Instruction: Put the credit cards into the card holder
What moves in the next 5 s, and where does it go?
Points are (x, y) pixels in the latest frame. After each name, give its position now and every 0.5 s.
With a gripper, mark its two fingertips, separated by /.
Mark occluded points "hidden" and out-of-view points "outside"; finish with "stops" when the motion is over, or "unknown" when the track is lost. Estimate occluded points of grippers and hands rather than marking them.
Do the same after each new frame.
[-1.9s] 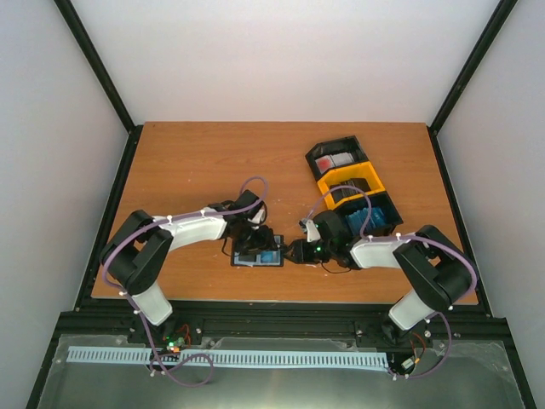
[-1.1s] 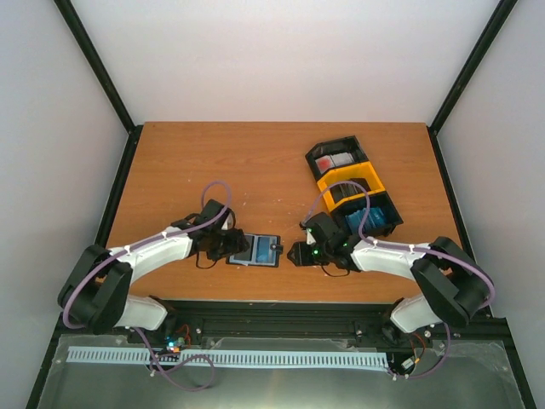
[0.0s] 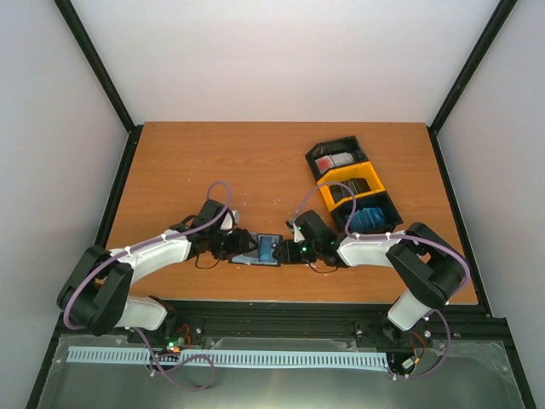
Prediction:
robot's left gripper: (243, 251)/(257, 246) (256, 245)/(268, 242) (254, 241)/(267, 238) (248, 242)/(259, 239) (239, 228)/(254, 225) (217, 197)/(229, 190) stops
robot's right gripper: (273, 255)/(283, 255) (275, 254)/(285, 254) (285, 246)/(295, 246) (283, 242)/(292, 242) (319, 205)/(332, 206) (365, 205)/(378, 207) (366, 209)/(375, 210) (365, 210)/(375, 211) (364, 212)/(372, 211) (363, 214)/(369, 213) (369, 208)/(372, 208)

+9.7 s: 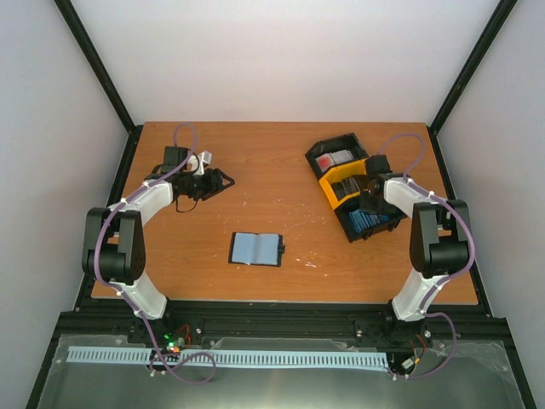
blue credit card: hidden hidden hidden (380, 215) (381, 213) (379, 211) (364, 204) (350, 198) (341, 195) (335, 195) (330, 194)
blue credit card: hidden hidden hidden hidden hidden hidden hidden (348, 195) (344, 195) (338, 195) (332, 195)
robot's left gripper: (222, 188)/(232, 182) (222, 188)/(233, 182) (222, 188)/(233, 182) (223, 188)/(234, 181) (230, 185)/(240, 179) (267, 181)/(278, 176) (325, 182)/(334, 180) (333, 189)/(340, 187) (331, 195)/(333, 194) (331, 196)/(332, 196) (328, 196)/(328, 196)
robot's right gripper: (372, 209)/(379, 210) (374, 207)/(382, 207) (386, 203)/(391, 203) (387, 208)/(391, 208) (393, 199)/(394, 199) (382, 187)/(383, 187) (375, 191)/(376, 191) (355, 189)/(356, 189) (347, 190)/(347, 190) (339, 189)/(339, 190) (338, 188)/(340, 189)

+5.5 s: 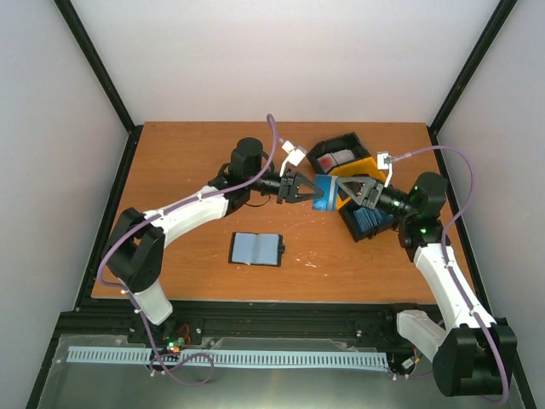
blue credit card: (324, 193) (319, 196) (313, 204) (315, 197) (317, 190) (316, 180) (315, 174) (313, 176) (311, 177) (307, 178) (304, 178)
blue credit card: hidden hidden hidden hidden (319, 190) (319, 181) (318, 175) (316, 176) (314, 177) (310, 178) (306, 178)
robot's left gripper: (323, 194)/(323, 195) (317, 198)/(317, 198) (309, 203)/(309, 204) (307, 196)/(307, 197) (315, 190)/(315, 191) (307, 188)/(307, 191) (302, 183)/(303, 189) (306, 184)/(307, 184) stops
robot's right gripper: (338, 180)/(339, 180) (329, 184)/(331, 181) (328, 184)/(329, 182) (321, 187)/(324, 183) (319, 184)/(319, 184) (319, 176)/(319, 176) (320, 166)/(320, 166) (317, 168)/(317, 168) (312, 171)/(312, 172) (306, 175)/(306, 175) (308, 179)/(311, 178)

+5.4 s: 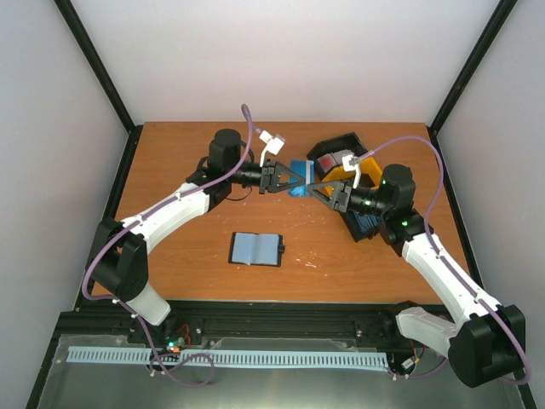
blue credit card: (301, 178) (299, 179) (296, 180) (295, 182) (292, 185) (287, 191) (282, 196) (276, 201) (269, 207) (267, 209) (265, 213)
blue credit card: (303, 179) (310, 178) (316, 176) (344, 184) (368, 204) hidden hidden hidden hidden hidden hidden
robot's left gripper: (304, 181)/(304, 181) (305, 181)/(305, 181) (303, 185)/(303, 185) (299, 184)/(299, 184) (295, 189)/(295, 189) (292, 194)/(292, 194) (286, 199)/(286, 199) (280, 204)/(280, 204) (271, 212)/(271, 212) stops
robot's right gripper: (308, 188)/(311, 187) (312, 189)/(313, 189) (324, 188)/(325, 188) (345, 185)/(346, 185) (383, 216)/(384, 217) (385, 215)/(386, 216) (378, 216)/(381, 215) (371, 210)/(386, 210) (291, 203)/(306, 204) (266, 201)/(272, 201) (268, 201)/(268, 201)

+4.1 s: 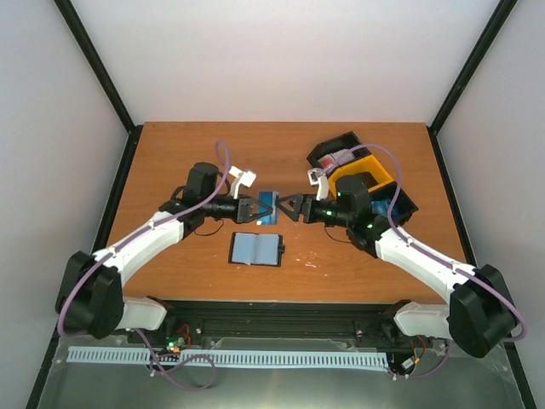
blue credit card: (267, 208) (267, 210) (263, 216) (258, 227) (252, 239) (248, 252) (253, 247) (250, 242) (250, 245) stops
robot's left gripper: (271, 210)/(271, 211) (271, 213)/(271, 214) (268, 217)/(269, 219) (262, 219)/(262, 219) (249, 244)/(249, 244) (245, 258)/(246, 258) (250, 251)/(251, 251) (250, 249)/(250, 249) (248, 250)/(248, 250) stops
robot's right gripper: (276, 202)/(290, 201) (266, 201)/(271, 201) (268, 201)/(269, 201) (268, 205)/(271, 205) (277, 224)/(289, 225) (279, 246)/(289, 249) (277, 250)/(285, 252) (278, 251)/(285, 252) stops

